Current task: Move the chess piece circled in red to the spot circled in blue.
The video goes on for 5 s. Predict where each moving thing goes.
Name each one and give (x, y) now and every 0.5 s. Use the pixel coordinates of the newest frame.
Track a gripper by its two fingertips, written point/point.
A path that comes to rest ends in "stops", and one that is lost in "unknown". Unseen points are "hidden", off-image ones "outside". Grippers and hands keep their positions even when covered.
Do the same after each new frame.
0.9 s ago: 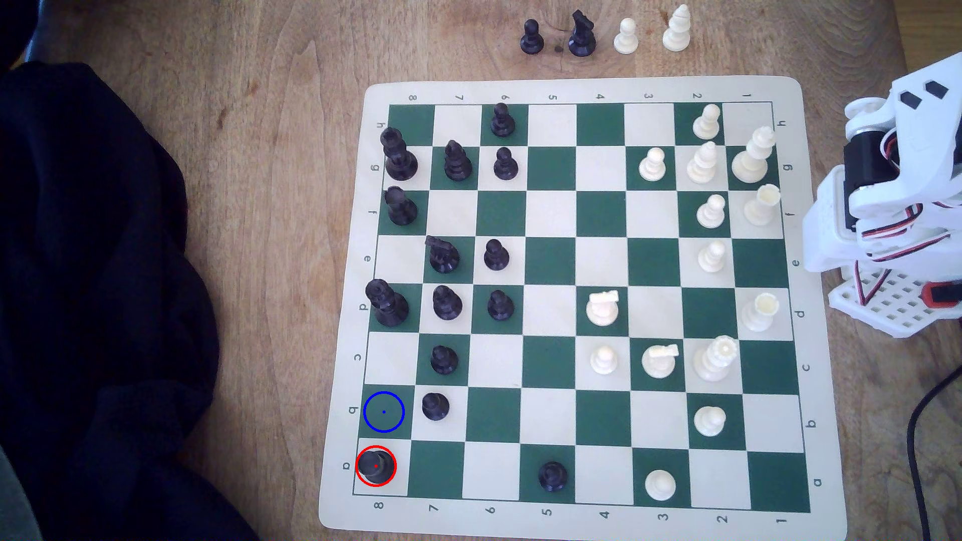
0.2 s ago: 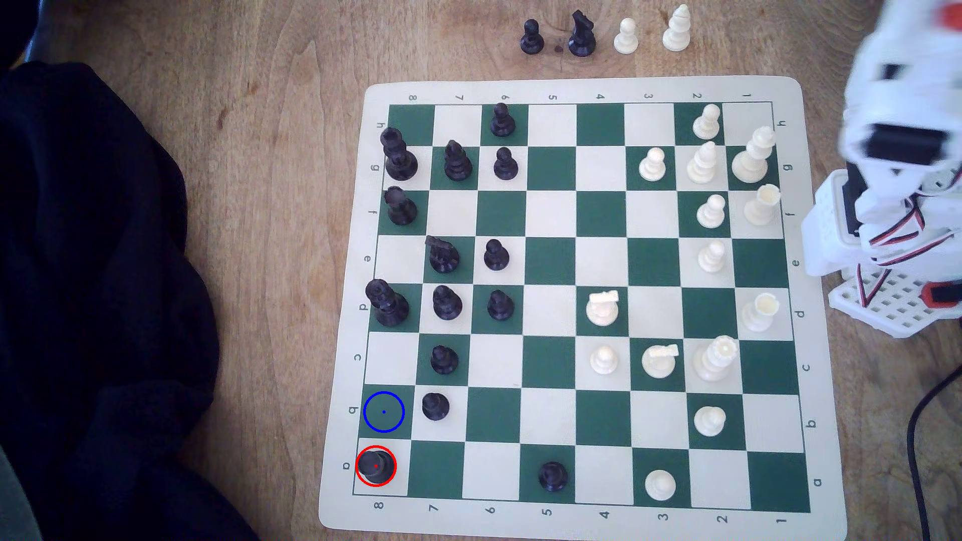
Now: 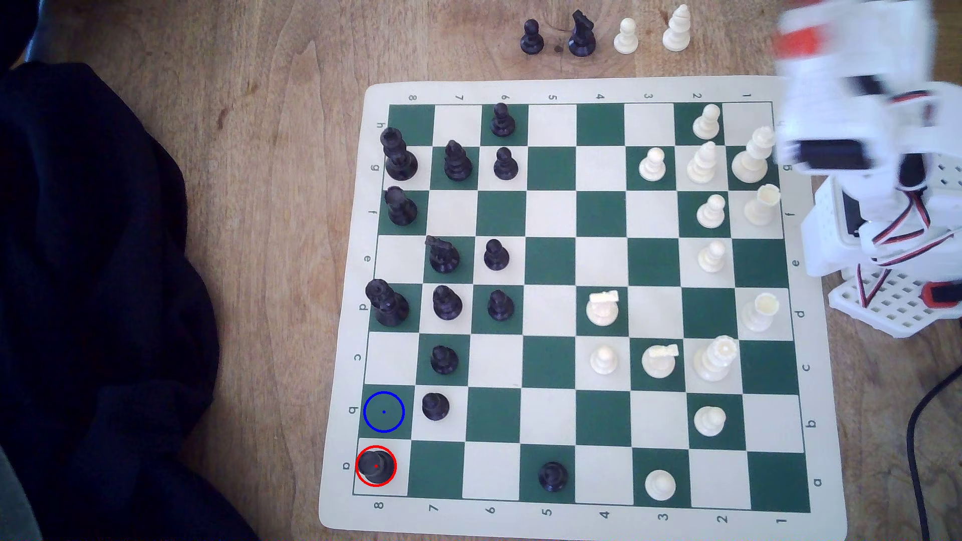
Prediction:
black rook: (376, 466) (376, 466) (376, 466) (376, 466) (376, 466) (376, 466) (376, 466) (377, 464) (377, 463) (381, 450) (391, 413)
gripper: (753, 30)/(756, 20) (535, 182)/(535, 180) (472, 340)/(464, 319) (431, 396)/(420, 363) (398, 441)/(387, 408) (390, 457)/(380, 426) (377, 465)/(366, 434) (376, 477)/(368, 456) (376, 477)/(372, 465) (374, 480)/(370, 468) (390, 438)/(385, 425)

